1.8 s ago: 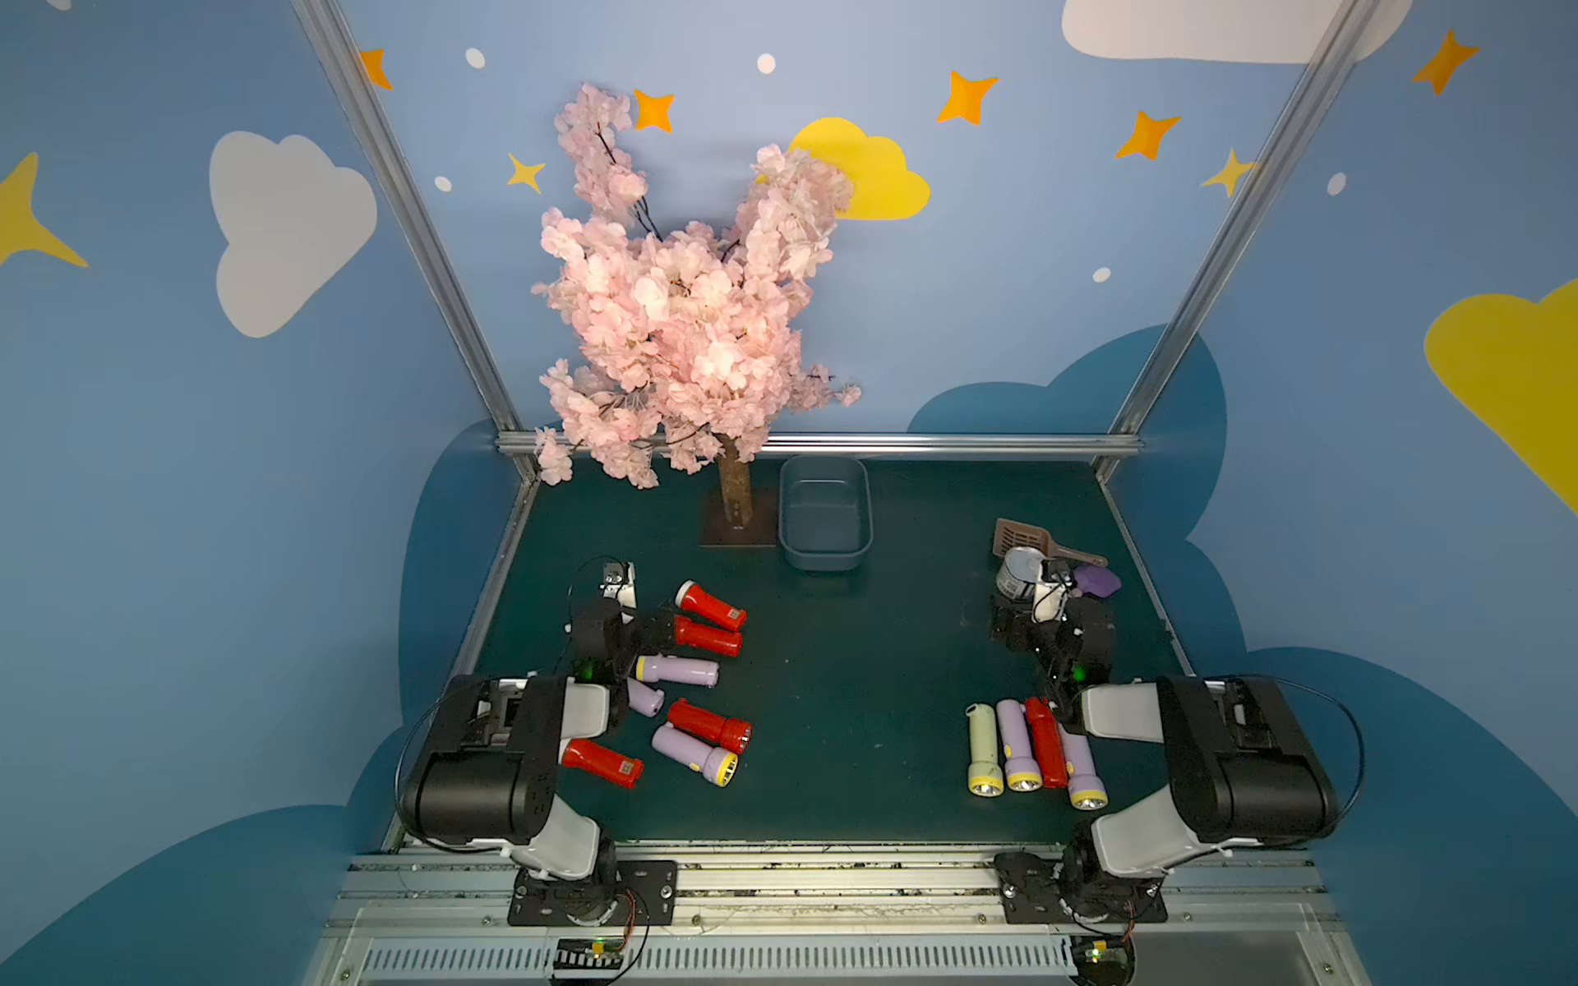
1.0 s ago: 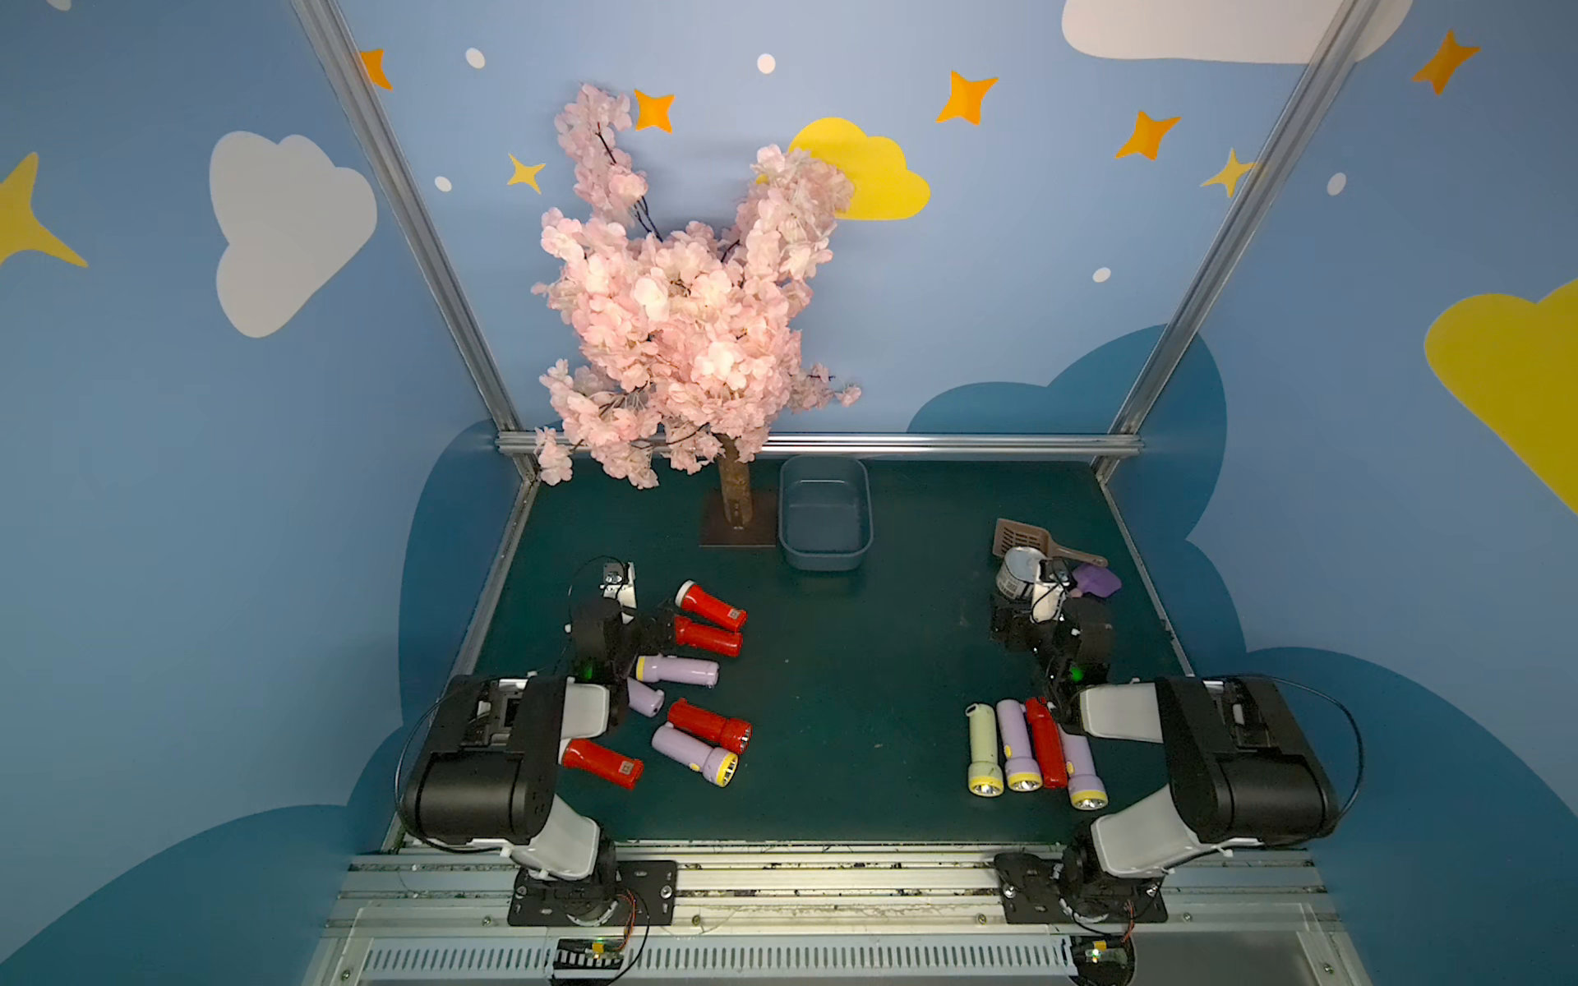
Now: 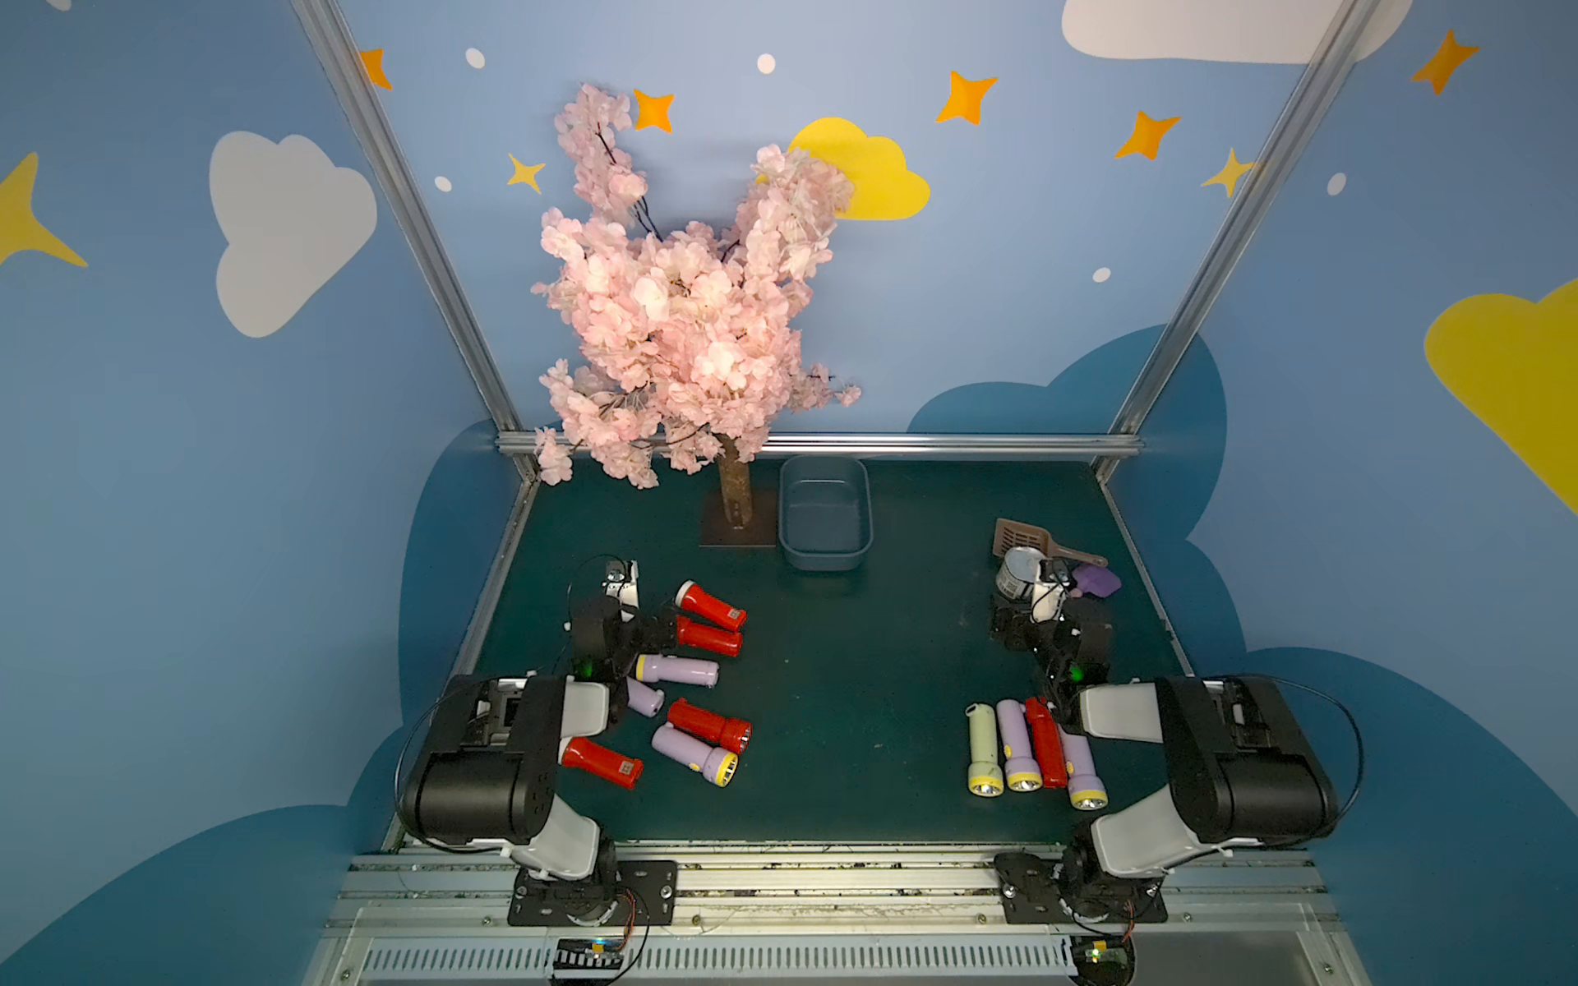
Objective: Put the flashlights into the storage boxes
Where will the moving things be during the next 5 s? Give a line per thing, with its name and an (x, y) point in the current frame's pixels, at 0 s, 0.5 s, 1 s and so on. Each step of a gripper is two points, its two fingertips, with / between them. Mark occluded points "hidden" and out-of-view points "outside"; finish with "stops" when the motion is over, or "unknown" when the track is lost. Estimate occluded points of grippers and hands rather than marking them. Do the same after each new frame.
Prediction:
blue storage box: (826, 513) (826, 513) (826, 513) (826, 513) (826, 513) (826, 513) (833, 518) (854, 536) (864, 548) (870, 559) (873, 562)
left gripper: (673, 643)/(673, 616) (695, 611)/(698, 569) (764, 621)/(769, 577) (811, 600)/(814, 563) (836, 579)/(838, 540) (838, 564)/(843, 528) (824, 564)/(828, 535) (828, 575)/(831, 543) (835, 581)/(839, 548) stops
right gripper: (999, 638)/(996, 611) (999, 638)/(996, 611) (1001, 584)/(1006, 542) (986, 595)/(992, 553) (974, 601)/(981, 560) (967, 601)/(974, 560) (964, 601)/(974, 560) (964, 604)/(974, 562) (965, 621)/(972, 579) (966, 641)/(970, 599) (963, 644)/(967, 602)

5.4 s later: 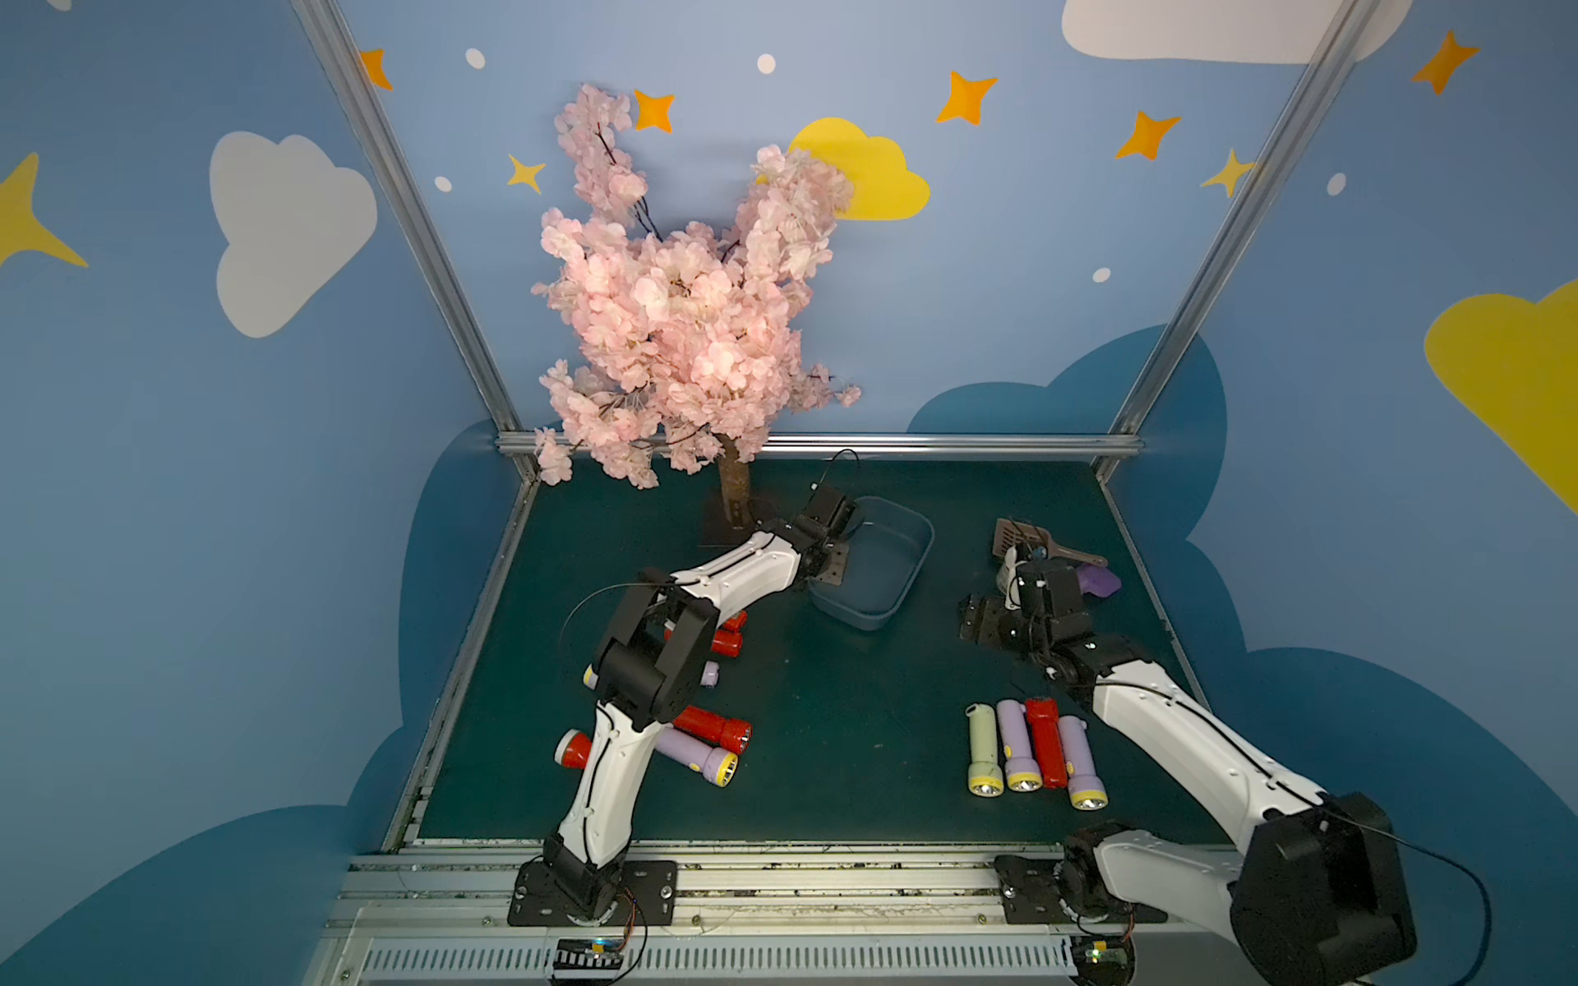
blue storage box: (873, 562) (873, 572) (861, 593) (857, 610) stops
left gripper: (838, 582)/(846, 547) (833, 597)/(841, 562) (823, 631)/(828, 598) (828, 665)/(833, 634) (833, 677)/(841, 639) (833, 680)/(846, 629) (828, 689)/(844, 640) (821, 696)/(840, 649) (813, 699)/(830, 652) stops
right gripper: (959, 638)/(964, 597) (959, 638)/(962, 597) (957, 648)/(960, 605) (935, 650)/(939, 606) (932, 648)/(936, 603) (944, 648)/(947, 601) (959, 691)/(962, 646) (968, 724)/(973, 680) (965, 730)/(971, 690) (960, 732)/(976, 703) (962, 731)/(986, 716)

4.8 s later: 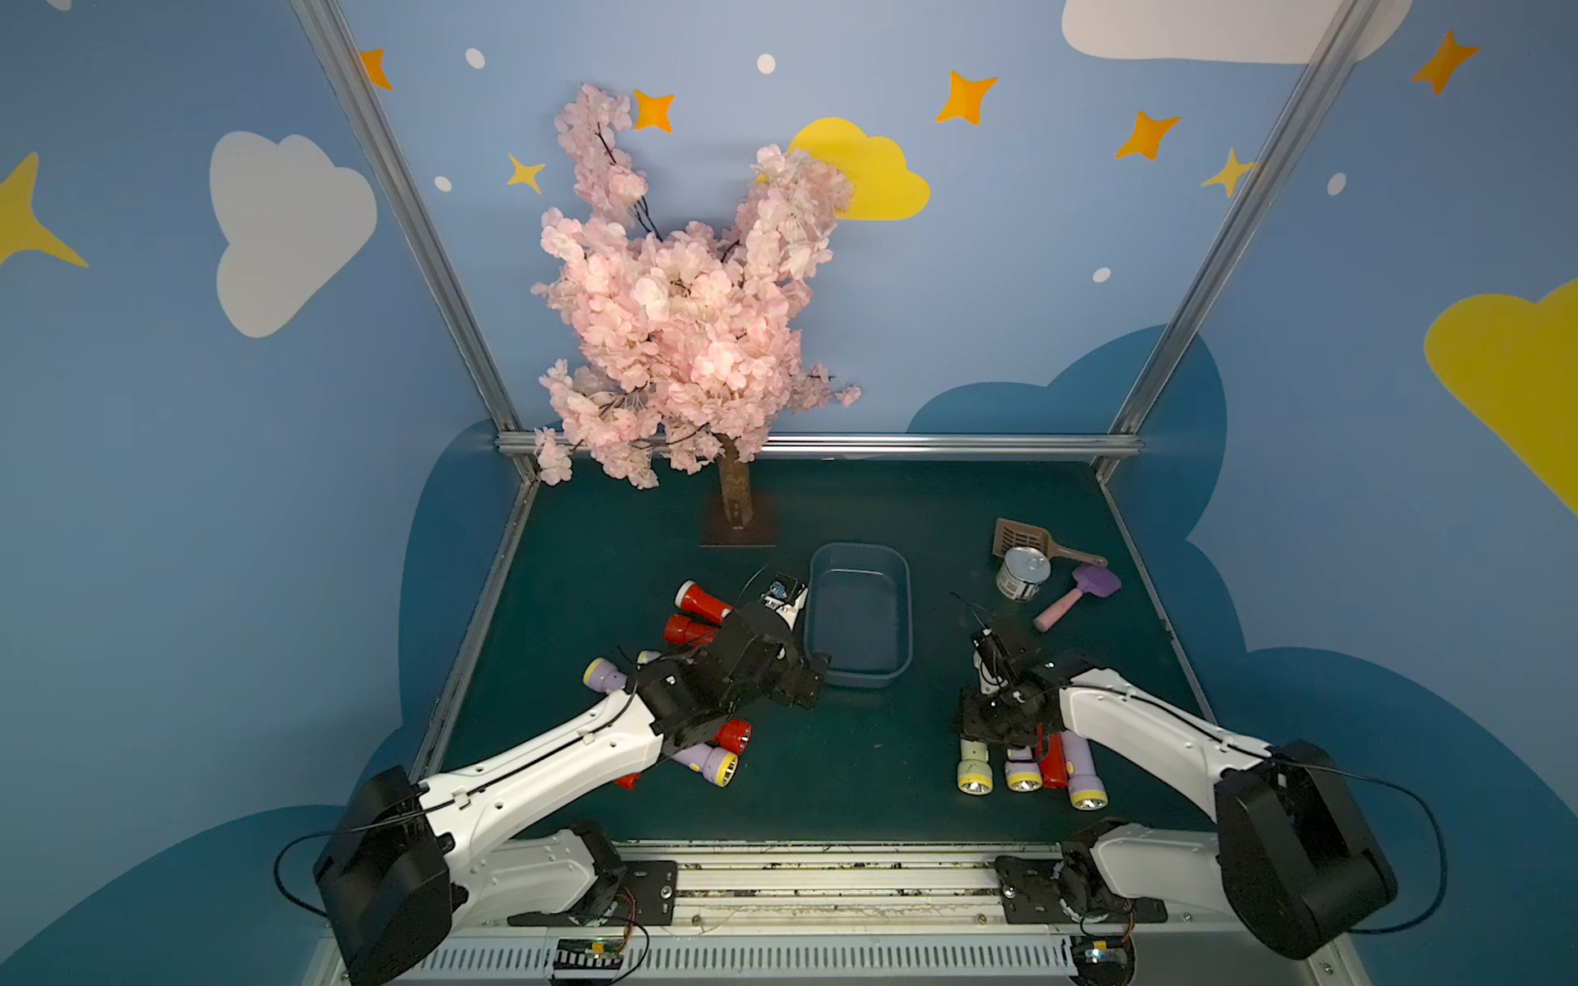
pale green flashlight: (974, 749) (974, 747) (974, 747) (970, 708) (961, 684) (958, 687) (957, 696) (957, 702) (962, 699) stops
left gripper: (809, 705)/(826, 656) (806, 707)/(824, 658) (804, 712)/(821, 663) (802, 714)/(817, 665) (807, 719)/(820, 669) (819, 711)/(828, 668) (833, 701)/(836, 665) (842, 689)/(842, 660) (835, 672)/(838, 646) (828, 654)/(834, 632) (822, 649)/(829, 630)
right gripper: (962, 732)/(986, 715) (962, 730)/(986, 717) (962, 730)/(986, 717) (955, 691)/(982, 680) (948, 669)/(975, 659) (946, 672)/(973, 663) (945, 681)/(972, 671) (945, 687)/(972, 677) (949, 685)/(976, 675) stops

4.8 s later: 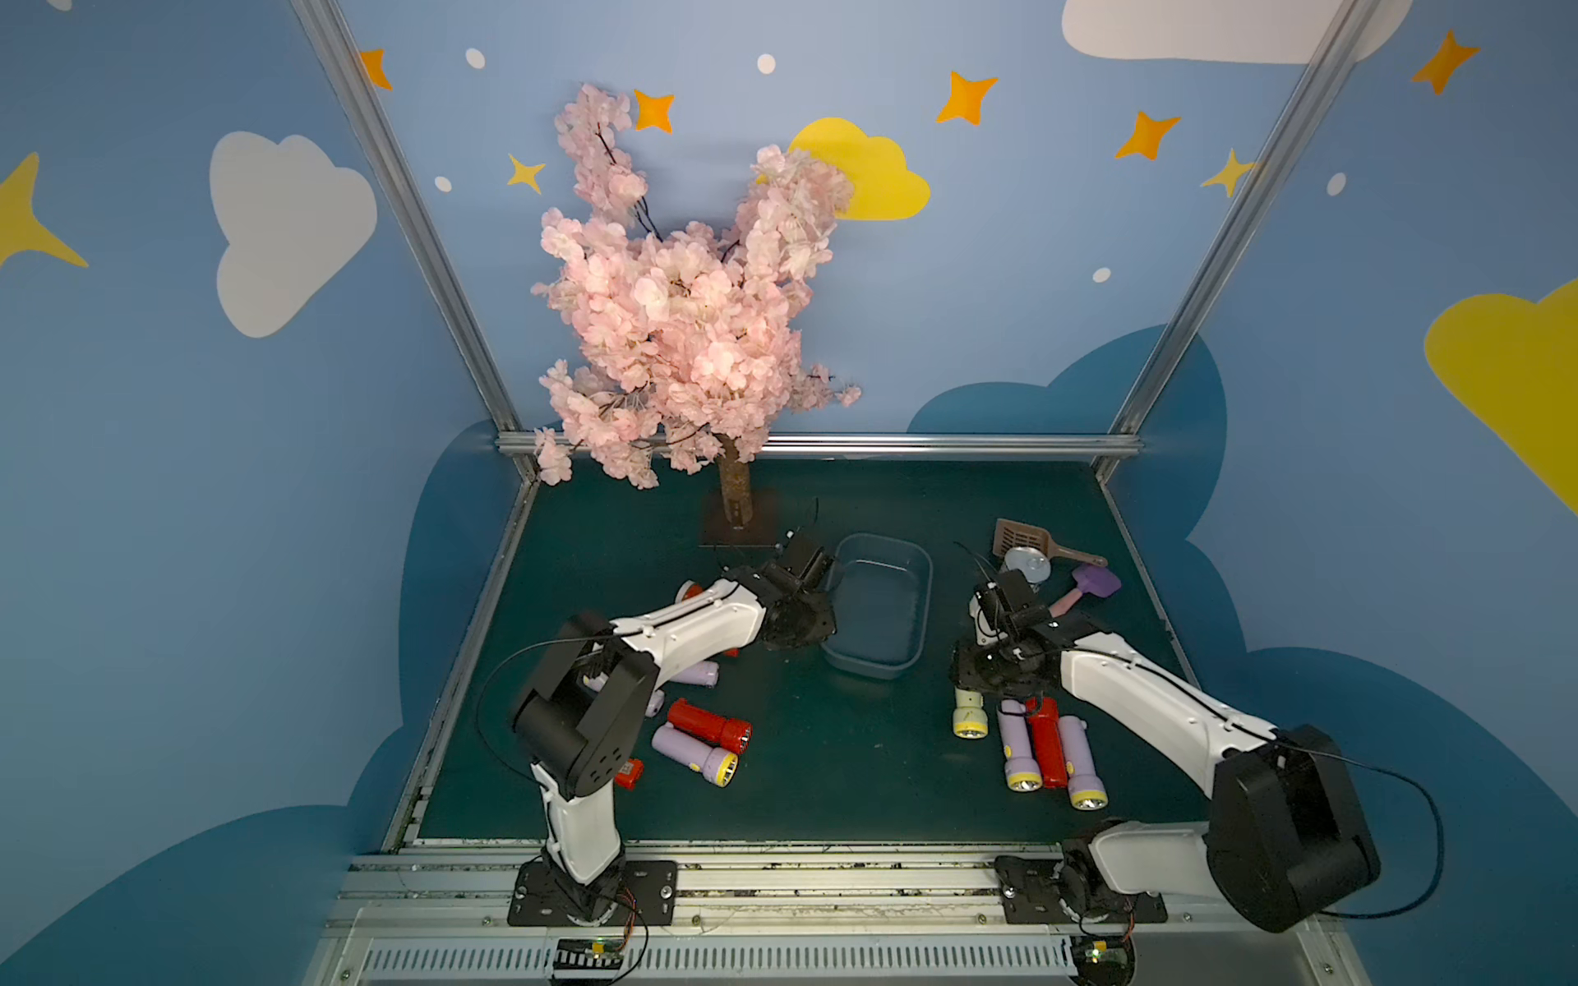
blue storage box: (875, 604) (875, 604) (889, 609) (898, 599) (893, 603) (885, 644) (890, 657) stops
pale green flashlight: (969, 695) (976, 693) (976, 693) (976, 693) (980, 692) (986, 684) (983, 662) (966, 650) (912, 642) (861, 647) (841, 661)
left gripper: (824, 643)/(831, 624) (819, 658)/(826, 638) (829, 660)/(838, 640) (833, 637)/(844, 619) (823, 610)/(837, 598) (817, 626)/(834, 616) (823, 632)/(842, 621) (834, 627)/(862, 604) (802, 654)/(817, 613) (769, 682)/(775, 629) (754, 697)/(762, 642)
right gripper: (954, 680)/(981, 670) (962, 678)/(989, 668) (962, 678)/(989, 668) (962, 678)/(989, 668) (967, 677)/(994, 667) (973, 669)/(1000, 660) (968, 650)/(995, 640) (952, 637)/(979, 627) (895, 630)/(924, 622) (844, 635)/(874, 628) (824, 649)/(854, 642)

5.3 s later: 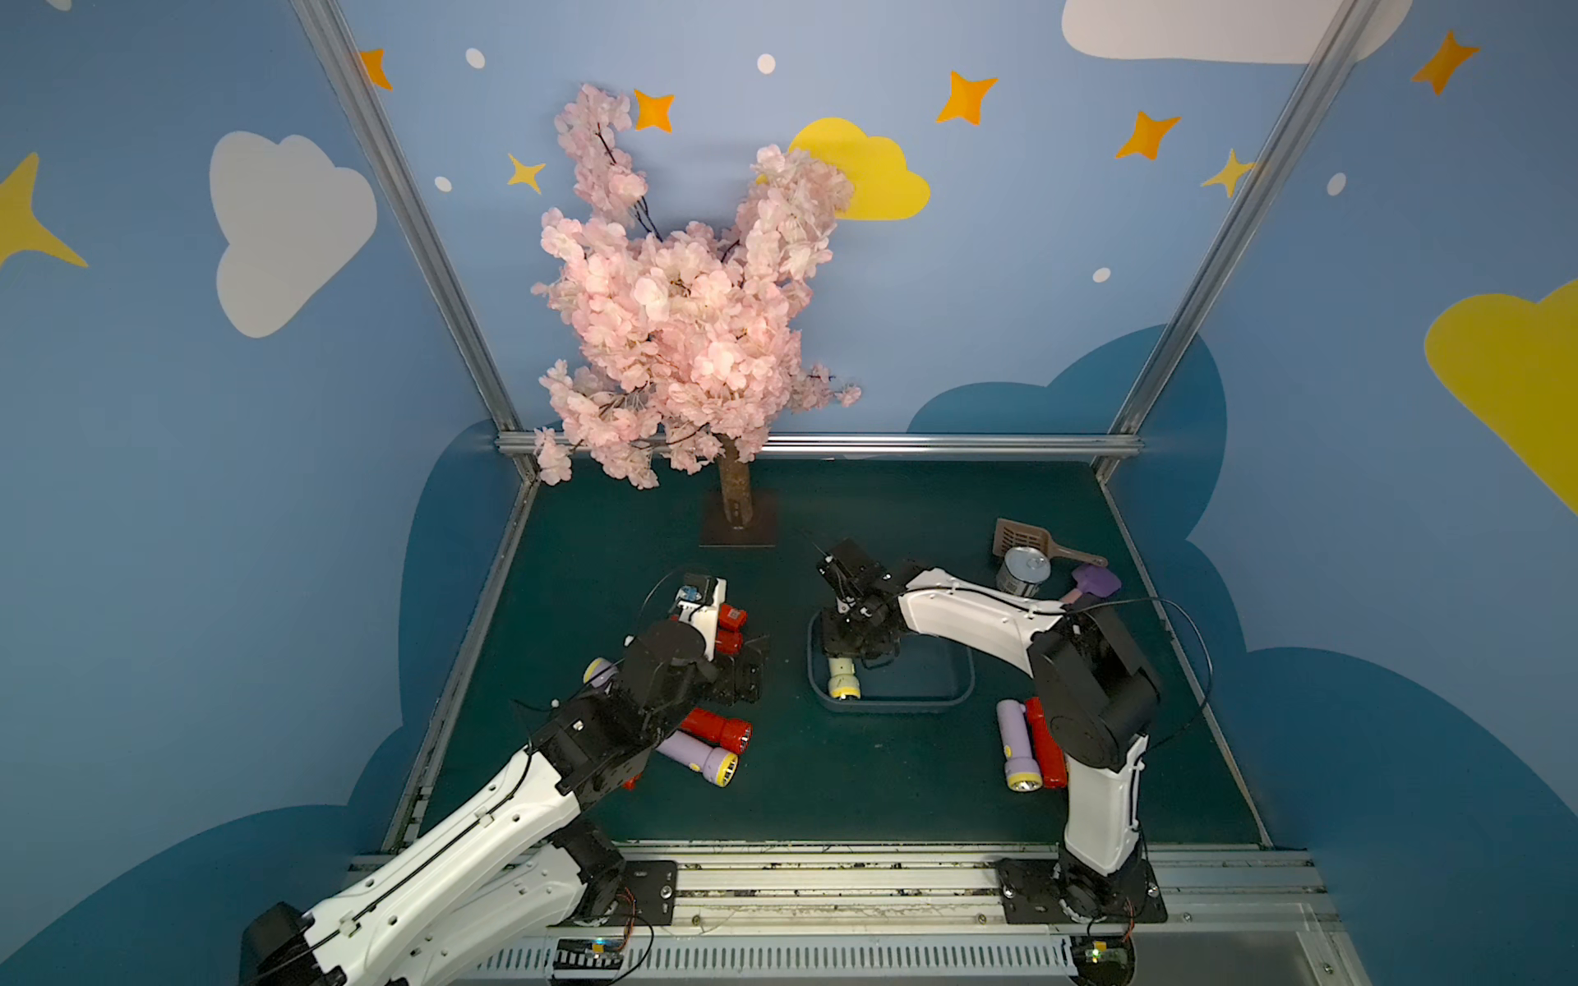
left gripper: (754, 700)/(762, 643) (757, 703)/(764, 646) (772, 711)/(779, 656) (808, 728)/(821, 677) (857, 740)/(881, 694) (873, 734)/(897, 690) (882, 731)/(905, 687) (877, 730)/(901, 685) (857, 732)/(880, 685) (850, 732)/(872, 685) (843, 735)/(865, 688)
right gripper: (824, 651)/(856, 643) (824, 651)/(860, 643) (879, 644)/(894, 615) (949, 678)/(953, 638) (988, 709)/(999, 670) (996, 715)/(1009, 681) (994, 718)/(1012, 685) (995, 720)/(1017, 695) (991, 720)/(1018, 705) stops

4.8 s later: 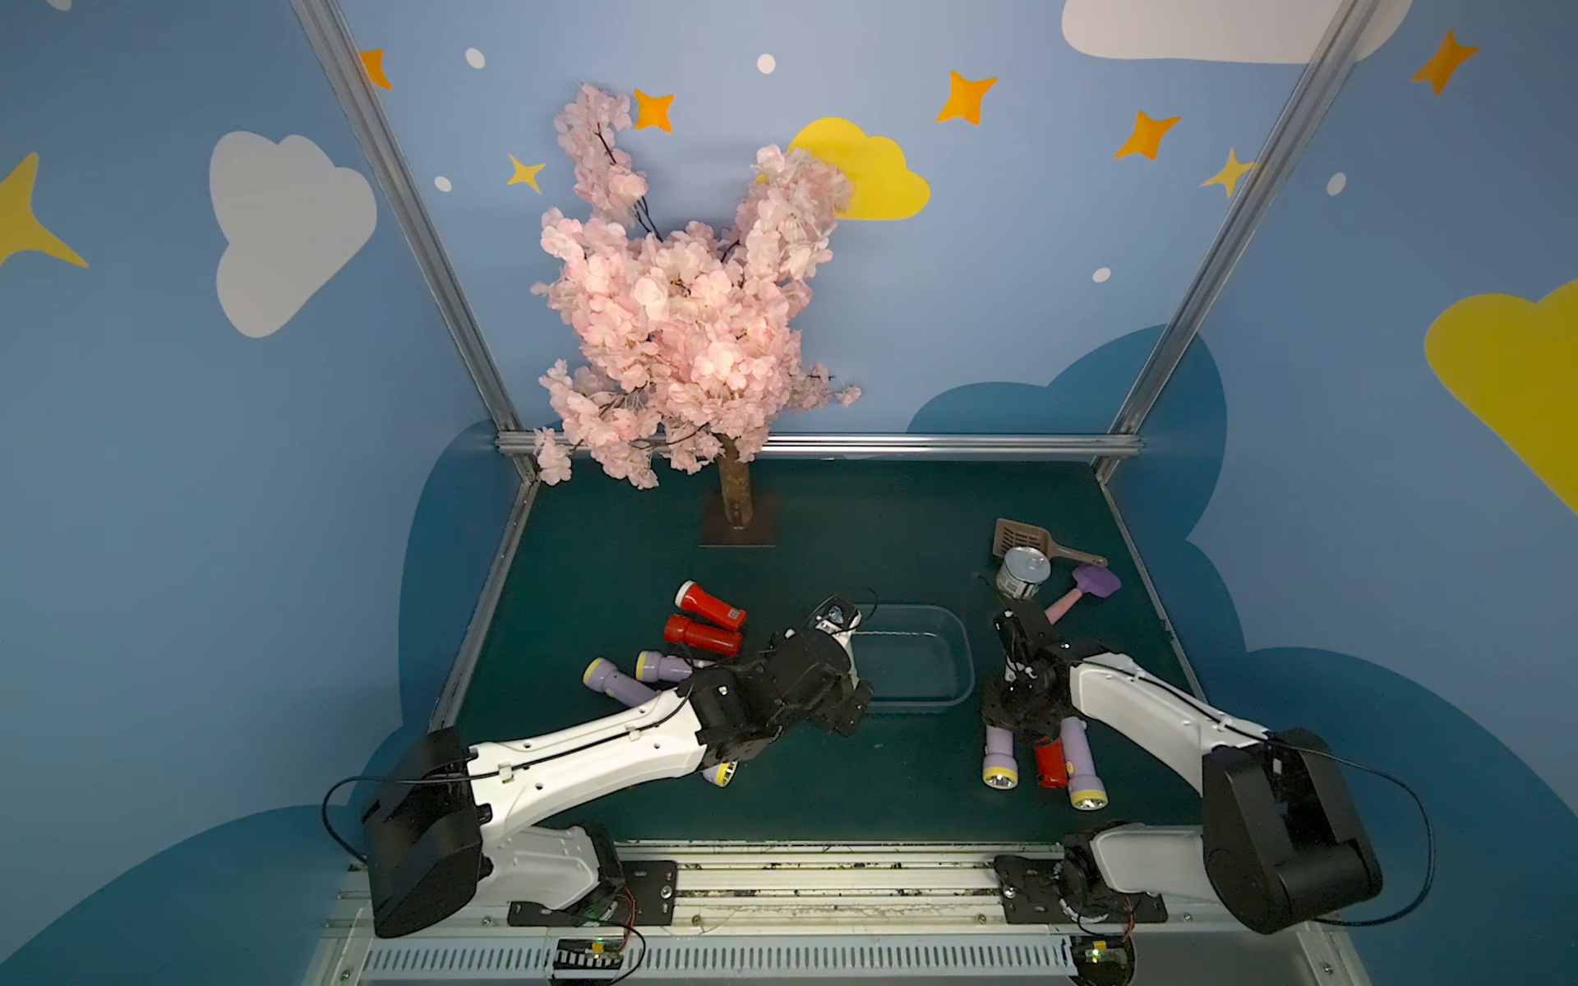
purple flashlight: (999, 744) (1008, 730) (969, 683) (927, 645) (900, 644) (886, 645) (877, 651) stops
left gripper: (846, 735)/(868, 688) (838, 735)/(860, 688) (815, 744)/(833, 695) (789, 758)/(803, 705) (754, 768)/(764, 716) (739, 772)/(752, 722) (729, 777)/(744, 728) (724, 780)/(741, 735) (721, 783)/(741, 738) (706, 782)/(728, 742) (689, 780)/(712, 744)
right gripper: (984, 720)/(1013, 712) (996, 707)/(1023, 700) (954, 664)/(983, 658) (910, 626)/(942, 622) (882, 624)/(915, 621) (869, 625)/(901, 623) (855, 629)/(892, 626) (848, 632)/(891, 628) (860, 625)/(899, 616) (886, 627)/(912, 606) (905, 631)/(926, 603)

